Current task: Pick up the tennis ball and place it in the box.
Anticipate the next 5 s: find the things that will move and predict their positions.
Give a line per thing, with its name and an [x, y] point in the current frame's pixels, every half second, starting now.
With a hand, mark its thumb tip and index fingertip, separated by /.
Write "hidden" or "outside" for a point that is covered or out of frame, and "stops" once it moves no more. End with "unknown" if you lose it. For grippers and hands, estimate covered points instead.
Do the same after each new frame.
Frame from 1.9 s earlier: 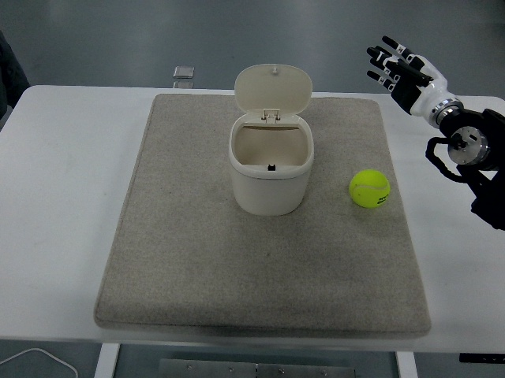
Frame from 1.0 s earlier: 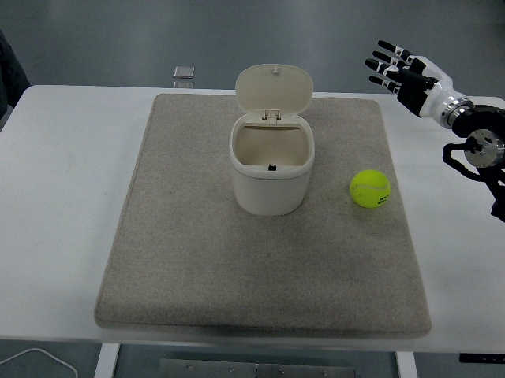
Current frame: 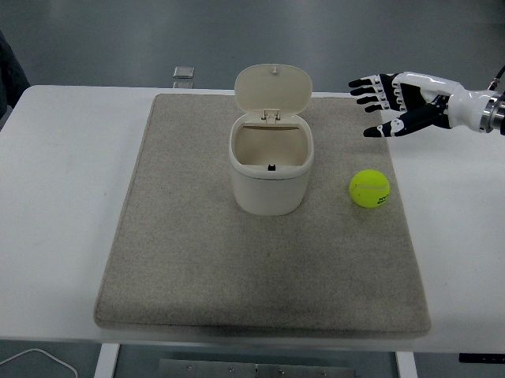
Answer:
yellow tennis ball: [369, 188] [369, 188] [369, 188] [369, 188] [370, 188] [380, 171] [393, 150] [358, 130] [314, 113] [296, 117] [281, 117]
black and white robot hand: [364, 134]/[349, 84] [372, 192]/[346, 144] [369, 204]/[344, 156] [369, 208]/[347, 170] [368, 207]/[350, 175] [377, 190]/[359, 158] [393, 173]/[369, 137] [360, 156]/[330, 117] [316, 140]/[285, 99] [299, 143]/[267, 103] [282, 142]/[253, 102]

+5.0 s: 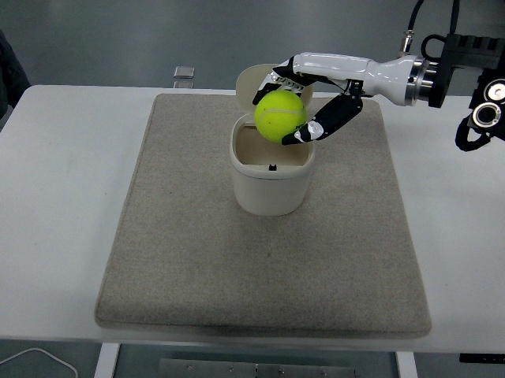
yellow tennis ball: [281, 117] [281, 123] [283, 127] [282, 133] [279, 137] [279, 138] [280, 138] [271, 156] [271, 162] stops
black and white robot hand: [282, 142]/[253, 102] [283, 147]/[254, 110] [284, 151]/[257, 115] [282, 156]/[256, 120] [280, 160]/[253, 125] [280, 161]/[252, 123] [281, 161]/[248, 114] [280, 159]/[247, 115] [297, 160]/[261, 117] [342, 150]/[308, 101] [353, 124]/[344, 69]

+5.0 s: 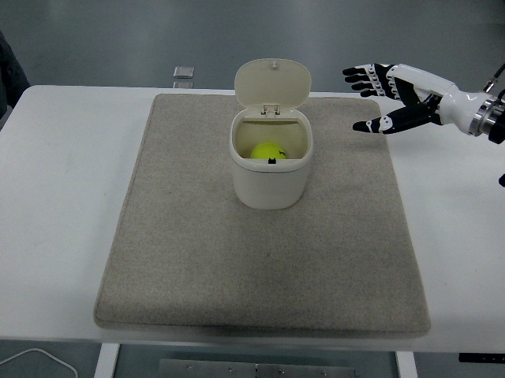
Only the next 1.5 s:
black and white robot hand: [353, 127]/[343, 72] [353, 57]/[362, 14] [384, 44]/[396, 25] [383, 62]/[394, 47]

